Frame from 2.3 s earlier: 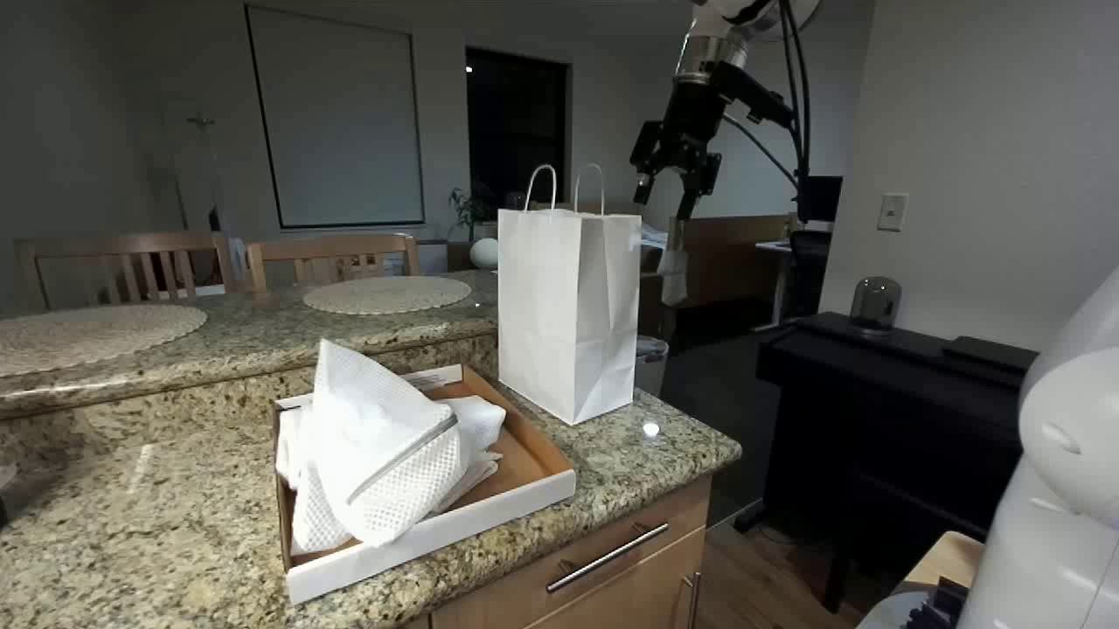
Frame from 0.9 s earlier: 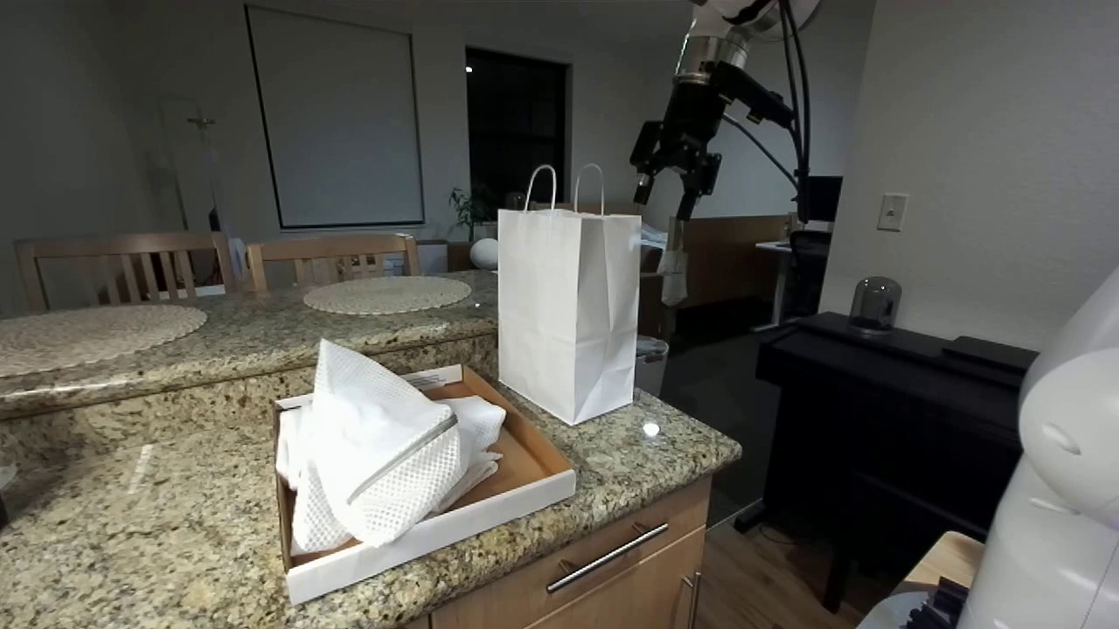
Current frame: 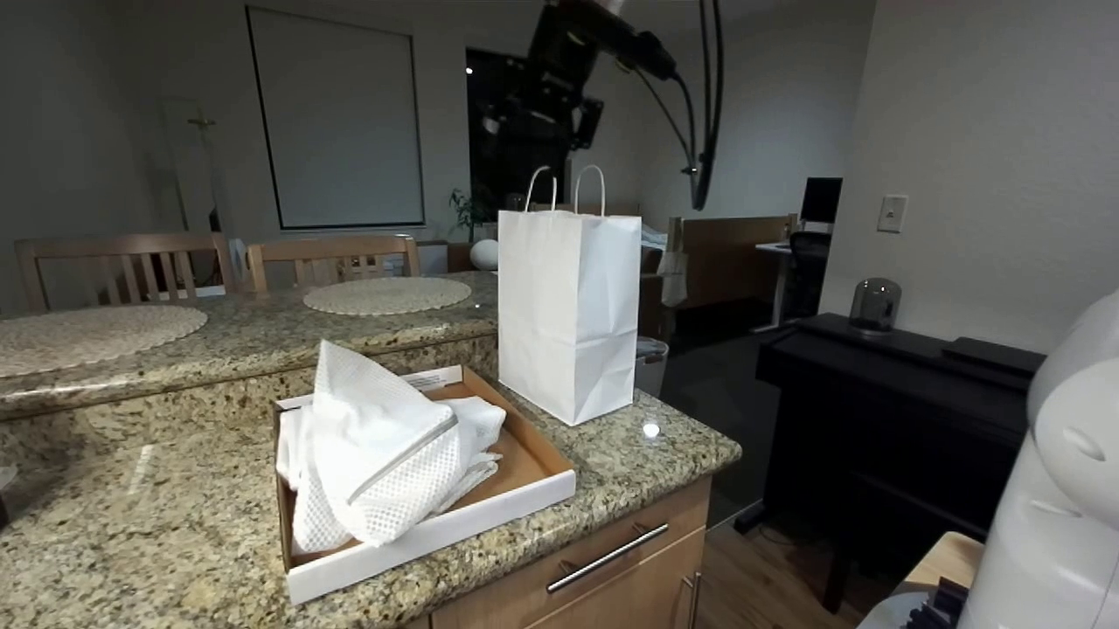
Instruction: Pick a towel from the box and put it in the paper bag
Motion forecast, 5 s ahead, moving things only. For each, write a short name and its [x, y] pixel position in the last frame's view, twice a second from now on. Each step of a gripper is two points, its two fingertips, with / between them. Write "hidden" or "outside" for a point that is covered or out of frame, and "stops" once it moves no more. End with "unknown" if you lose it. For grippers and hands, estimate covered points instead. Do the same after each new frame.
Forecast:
gripper: [552, 175]/[492, 156] [429, 211]/[355, 196] [449, 308]/[383, 317] [427, 365]/[356, 380] [437, 378]/[367, 393] [439, 383]/[369, 398] [446, 429]/[377, 446] [435, 442]/[394, 452] [415, 434]/[407, 435] [420, 399]/[411, 400] [390, 304]/[381, 304]

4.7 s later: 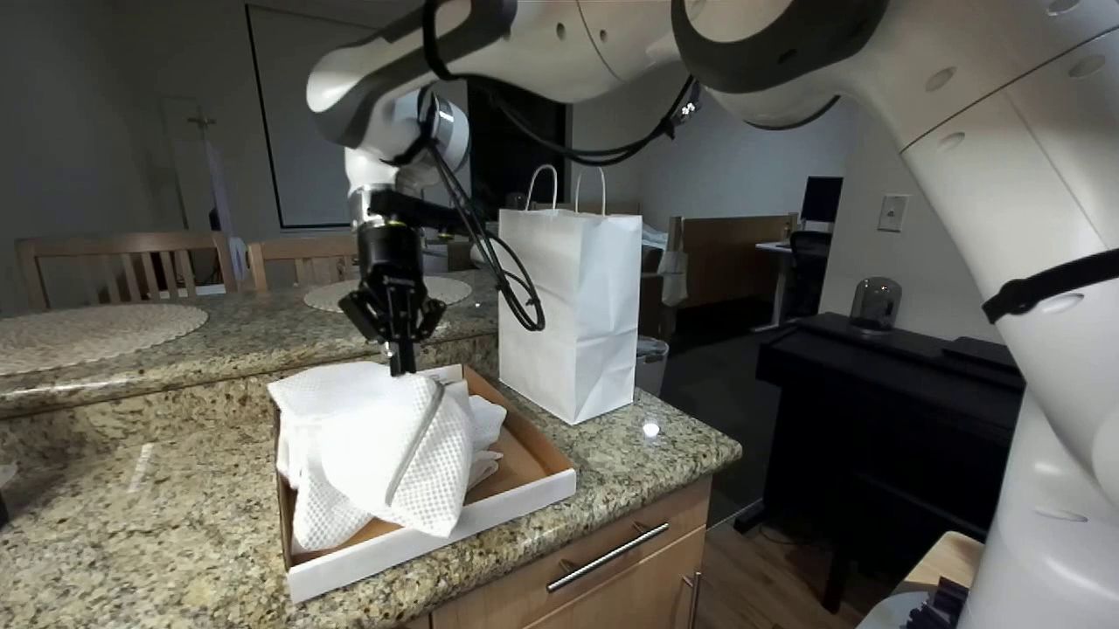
white towel with grey stripe: [379, 440] [383, 445] [387, 450] [388, 453] [389, 456] stops
gripper: [409, 374]/[401, 374] [378, 277]/[371, 277] [376, 301]/[339, 303] [415, 386]/[352, 400] [416, 415]/[355, 432] [407, 444]/[378, 452] [396, 438]/[388, 440] [387, 409]/[381, 410] [403, 428]/[384, 431] [411, 449]/[366, 454] [400, 452]/[386, 451]

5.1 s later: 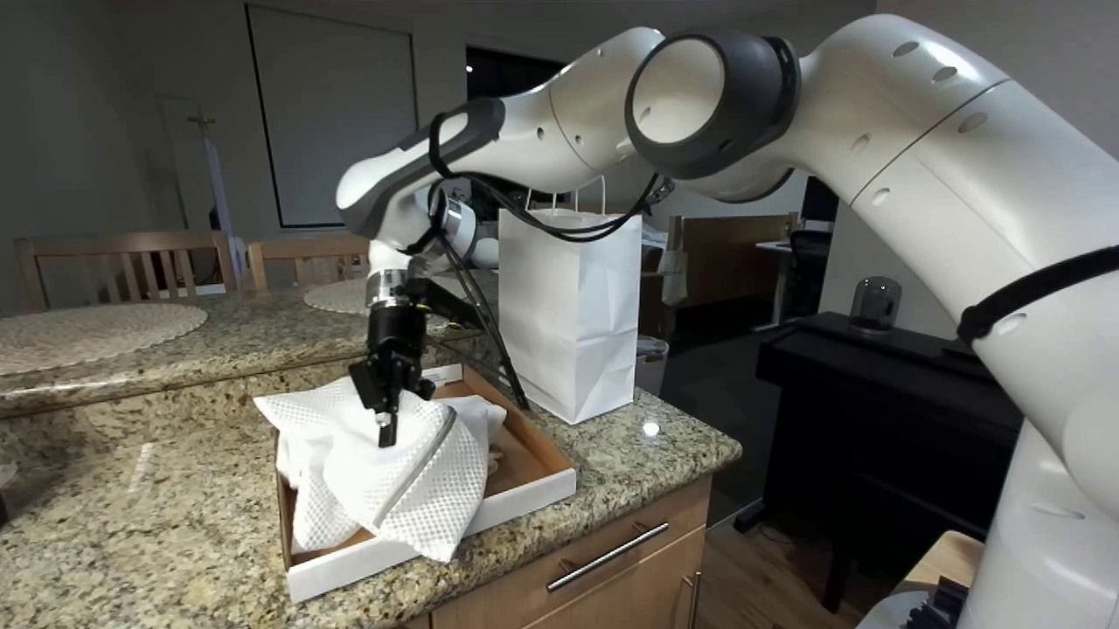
white towel with grey stripe: [388, 463] [399, 459] [406, 454] [390, 417] [362, 358] [341, 270] [340, 157] [389, 66] [507, 29] [608, 7] [603, 54]
gripper: [399, 450]/[389, 448] [397, 438]/[395, 437] [403, 428]/[402, 427] [389, 382]/[388, 380] [359, 324]/[358, 322] [332, 226]/[330, 224] [322, 101]/[320, 99] outside outside outside outside

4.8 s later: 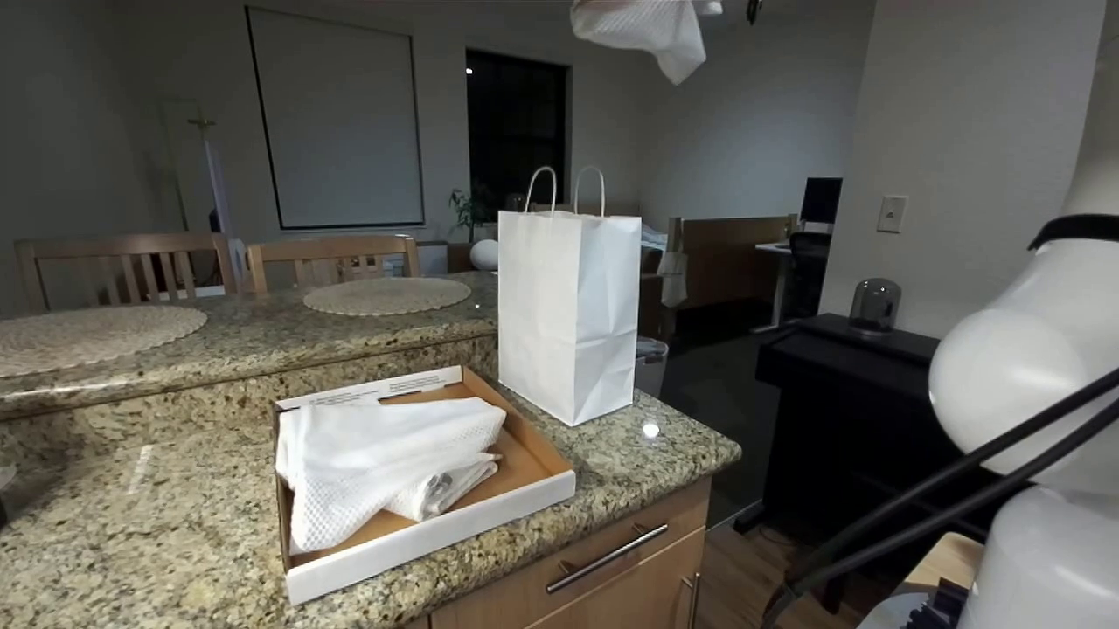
white towel with grey stripe: [647, 14] [544, 109] [554, 124] [572, 124] [587, 129] [567, 152] [556, 176] [567, 182] [571, 164] [589, 148] [603, 148]
gripper: outside [518, 76]/[516, 74] [535, 89]/[533, 87] [555, 86]/[554, 84] [574, 92]/[573, 90] [554, 117]/[553, 116] [539, 153]/[537, 152] [558, 168]/[557, 168] [556, 136]/[555, 136] [571, 140]/[569, 141] [600, 151]/[599, 153]

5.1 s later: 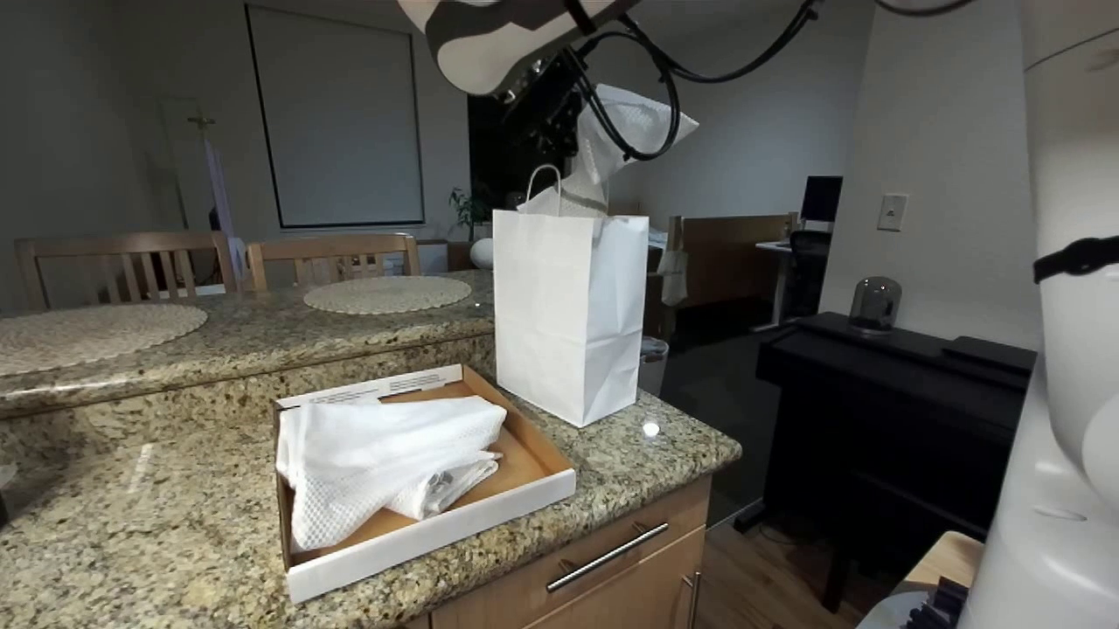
white towel with grey stripe: [605, 149] [603, 149] [621, 180] [621, 180] [600, 221] [573, 253] hidden hidden hidden hidden hidden
gripper: [603, 153]/[602, 155] [598, 161]/[597, 162] [617, 135]/[602, 156] [607, 126]/[574, 164] [592, 94]/[545, 116] [583, 92]/[534, 100] [570, 86]/[523, 85] [544, 78]/[498, 64] [505, 119]/[456, 107] [468, 193]/[410, 187] [471, 199]/[411, 193]

